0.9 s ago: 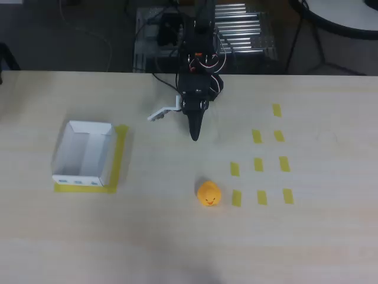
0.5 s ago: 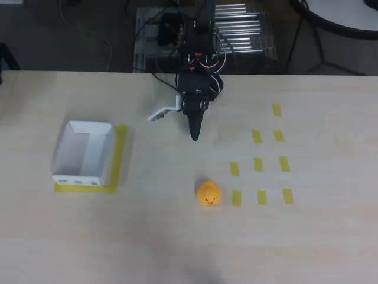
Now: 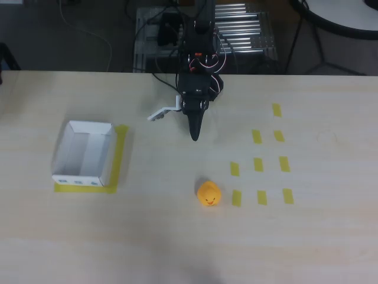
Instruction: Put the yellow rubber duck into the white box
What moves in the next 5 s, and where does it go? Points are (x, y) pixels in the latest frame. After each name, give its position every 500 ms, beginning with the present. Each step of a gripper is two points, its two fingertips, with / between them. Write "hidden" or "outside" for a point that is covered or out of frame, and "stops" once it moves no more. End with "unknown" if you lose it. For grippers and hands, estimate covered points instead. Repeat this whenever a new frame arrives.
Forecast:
yellow rubber duck: (209, 193) (209, 193) (209, 193) (209, 193) (209, 193) (209, 193) (209, 193) (209, 193) (204, 190) (198, 186) (149, 137)
gripper: (195, 141)/(195, 142) (195, 141)/(195, 142) (195, 141)/(195, 142) (195, 141)/(195, 142) (195, 138)/(195, 138) (190, 144)/(198, 162) (196, 165)/(209, 198) (197, 176)/(213, 210) (200, 179)/(214, 208) (203, 186)/(207, 195) (155, 151)/(154, 156)

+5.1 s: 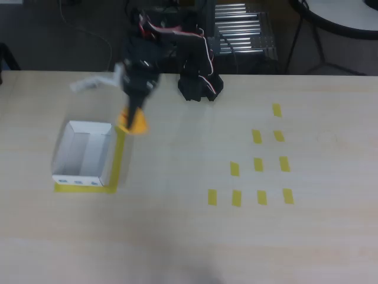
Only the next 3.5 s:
yellow rubber duck: (133, 121) (67, 118) (77, 131) (87, 141) (76, 151) stops
gripper: (136, 132)/(134, 136) (66, 121)/(59, 123) (76, 134)/(69, 136) (86, 143)/(80, 146) (80, 143)/(66, 152) (70, 135)/(61, 137) (168, 119)/(168, 119) (194, 144)/(194, 144)

